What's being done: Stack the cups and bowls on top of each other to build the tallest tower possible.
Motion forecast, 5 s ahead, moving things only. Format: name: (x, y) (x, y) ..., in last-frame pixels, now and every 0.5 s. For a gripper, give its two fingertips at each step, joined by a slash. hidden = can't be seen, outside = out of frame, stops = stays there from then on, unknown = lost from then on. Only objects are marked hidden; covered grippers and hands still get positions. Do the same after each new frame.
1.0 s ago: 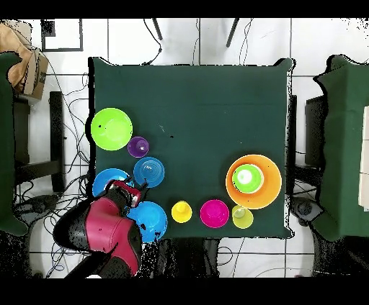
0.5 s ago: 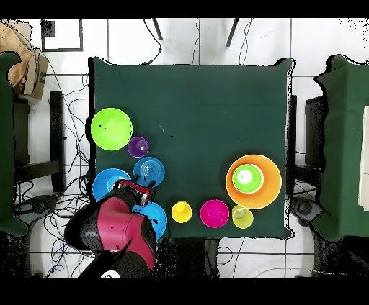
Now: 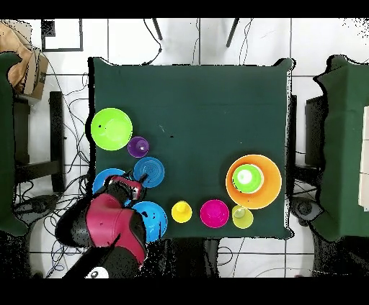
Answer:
gripper: (133, 170)/(144, 173) (124, 165)/(135, 167) (118, 161)/(130, 164) (114, 160)/(125, 162) (109, 161)/(120, 164) (107, 164)/(119, 166) (111, 171)/(123, 174) (119, 179)/(130, 181) (124, 183)/(136, 186) (134, 180)/(146, 182) (137, 178)/(148, 180)

